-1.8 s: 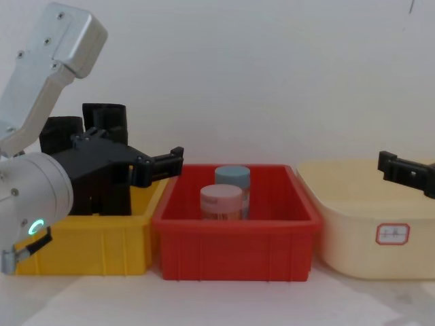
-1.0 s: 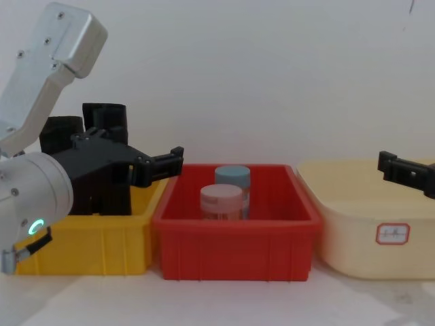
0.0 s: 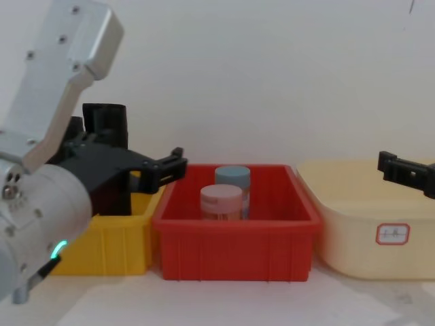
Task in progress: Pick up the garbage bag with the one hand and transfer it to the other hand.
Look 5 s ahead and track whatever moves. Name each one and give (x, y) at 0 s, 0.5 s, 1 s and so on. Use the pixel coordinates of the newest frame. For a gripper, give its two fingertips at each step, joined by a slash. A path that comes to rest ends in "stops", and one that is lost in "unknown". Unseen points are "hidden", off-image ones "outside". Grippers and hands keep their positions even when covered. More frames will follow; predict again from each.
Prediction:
black garbage bag roll: (66, 183) (66, 183) (66, 183) (66, 183) (66, 183) (69, 180) (92, 156) (150, 108) (232, 81) (300, 73) (321, 71)
robot's left gripper: (117, 132)/(183, 153) (38, 138)/(110, 158) (12, 148)/(84, 165) (22, 148)/(90, 159) (37, 143)/(100, 151) (56, 139)/(102, 143) (86, 110)/(116, 115) (148, 52)/(176, 58) (235, 23)/(265, 28) (312, 14)/(343, 18) (321, 12)/(354, 14)

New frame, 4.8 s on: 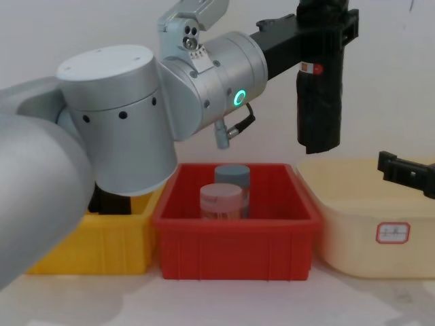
black garbage bag roll: (322, 71) (320, 71) (319, 71) (318, 71) (318, 71) (318, 71) (317, 70) (315, 69) (317, 67) (337, 66) (380, 71)
robot's left gripper: (323, 11)/(355, 14) (320, 11)/(352, 12) (318, 11)/(351, 12) (318, 11)/(350, 12) (318, 11)/(350, 12) (318, 11)/(350, 12) (318, 11)/(350, 12) (318, 11)/(350, 12) (314, 11)/(356, 11) (302, 11)/(368, 12) (302, 11)/(368, 12)
robot's right gripper: (381, 157)/outside (381, 156)/outside (345, 147)/(402, 130) (325, 134)/(378, 114) (320, 120)/(372, 102) (303, 120)/(353, 103) (289, 123)/(338, 104) (290, 117)/(320, 105) (294, 113)/(320, 102) (312, 108)/(338, 99) (356, 109)/(384, 102)

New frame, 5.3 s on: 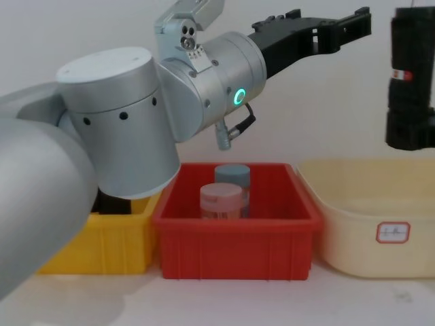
black garbage bag roll: (411, 79) (431, 175) (434, 181) stops
robot's left gripper: (302, 11)/(368, 12) (302, 11)/(368, 12) (302, 11)/(368, 12) (291, 11)/(357, 12) (238, 2)/(302, 8) outside/(222, 12) outside/(186, 12) outside/(174, 12) outside/(171, 11) stops
robot's right gripper: (388, 115)/(416, 108) (417, 121)/outside (407, 76)/outside (370, 25)/(430, 15) (334, 35)/(392, 25) (289, 65)/(344, 54) (226, 103)/(278, 87) (189, 150)/(238, 126) (199, 175)/(245, 149) (213, 193)/(257, 167) (211, 193)/(255, 169)

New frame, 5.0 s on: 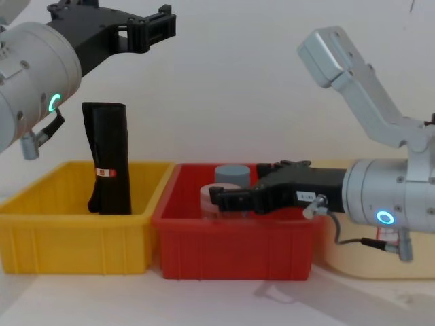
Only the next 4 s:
pink-lidded toothpick jar: (222, 217) (222, 217) (222, 217) (223, 217) (250, 192) (295, 150) (340, 109) (347, 149) (355, 189)
robot's right gripper: (211, 193)/(255, 169) (204, 196)/(248, 173) (196, 201)/(240, 179) (201, 205)/(231, 190) (206, 183)/(236, 171) (247, 93)/(279, 85) (320, 85)/(353, 77) (357, 142)/(389, 134) (355, 150)/(404, 137)

